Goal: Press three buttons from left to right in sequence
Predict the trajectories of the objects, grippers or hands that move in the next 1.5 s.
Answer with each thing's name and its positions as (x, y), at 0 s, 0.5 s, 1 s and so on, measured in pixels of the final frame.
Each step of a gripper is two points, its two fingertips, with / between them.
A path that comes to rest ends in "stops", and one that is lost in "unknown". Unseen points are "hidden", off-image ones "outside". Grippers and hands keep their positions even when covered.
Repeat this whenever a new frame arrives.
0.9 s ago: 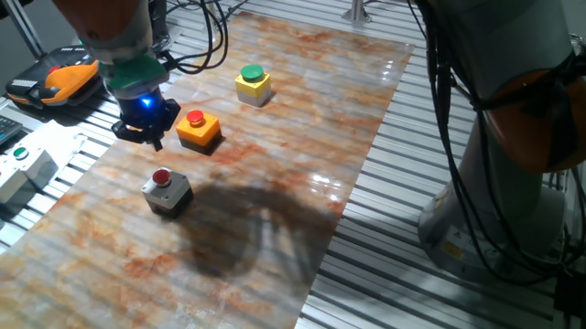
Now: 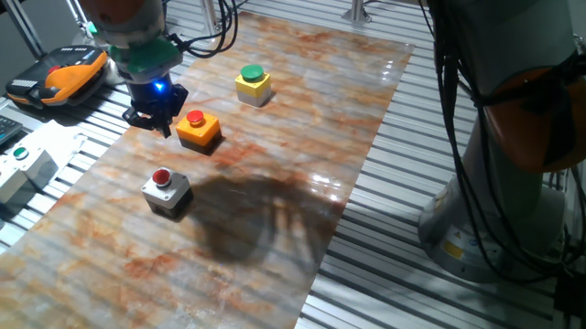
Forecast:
gripper: (166, 133)/(166, 133) (172, 131)/(172, 131) (181, 129)/(181, 129) (180, 128)/(180, 128)

